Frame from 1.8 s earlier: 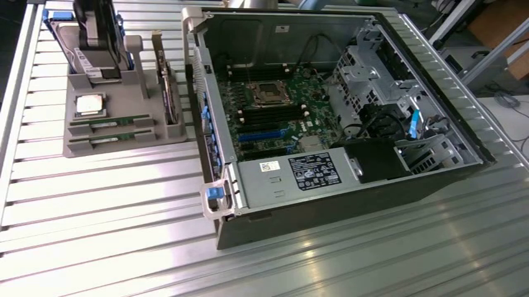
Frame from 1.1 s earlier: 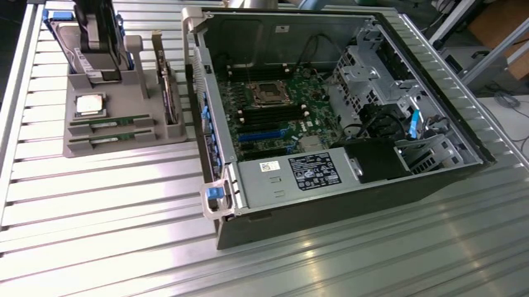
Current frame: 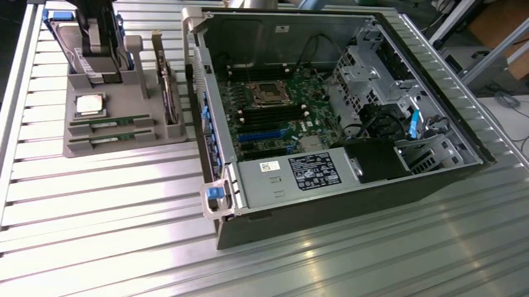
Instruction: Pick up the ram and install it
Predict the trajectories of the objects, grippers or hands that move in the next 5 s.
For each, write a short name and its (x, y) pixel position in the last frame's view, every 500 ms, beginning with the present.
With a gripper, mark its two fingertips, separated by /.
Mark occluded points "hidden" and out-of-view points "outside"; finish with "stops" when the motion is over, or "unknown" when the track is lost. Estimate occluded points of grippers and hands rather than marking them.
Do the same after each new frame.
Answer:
gripper: (114, 66)/(115, 80) (114, 68)/(115, 81) (115, 69)/(115, 82) (115, 70)/(115, 83) (115, 71)/(116, 84) (115, 72)/(116, 86) (115, 74)/(117, 88) (115, 76)/(117, 89) stops

